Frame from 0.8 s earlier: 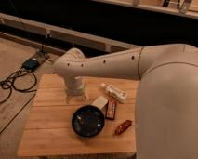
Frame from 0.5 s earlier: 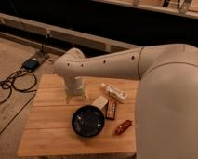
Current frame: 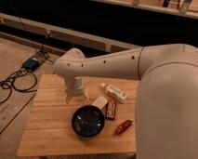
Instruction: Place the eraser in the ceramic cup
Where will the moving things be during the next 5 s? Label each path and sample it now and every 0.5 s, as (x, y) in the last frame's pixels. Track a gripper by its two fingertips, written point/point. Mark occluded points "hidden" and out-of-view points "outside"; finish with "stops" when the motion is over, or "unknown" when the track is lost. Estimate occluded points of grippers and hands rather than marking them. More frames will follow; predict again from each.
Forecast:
robot's right gripper: (69, 105)/(88, 103) (69, 105)/(88, 103) (69, 105)/(88, 103) (69, 105)/(88, 103) (78, 104)/(96, 102) (91, 103)/(109, 101) (101, 104)/(118, 104) (104, 106)/(120, 106) (104, 110)/(120, 110) (104, 110)/(120, 111) (108, 110)/(116, 110)

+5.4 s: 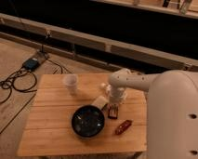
red and black eraser: (114, 109) (111, 100) (104, 90) (95, 81) (88, 78) (81, 74) (72, 74) (70, 76) (69, 76) (69, 77) (68, 77)
robot's right gripper: (113, 109)/(114, 109) (112, 101)/(114, 101) (104, 89)/(105, 89) (95, 80)/(96, 80) (88, 76)/(89, 75) (81, 73)/(82, 73) (72, 72)/(73, 71) (67, 74)/(68, 74) (65, 76)/(70, 74) (62, 78)/(75, 71) (61, 80)/(76, 72)

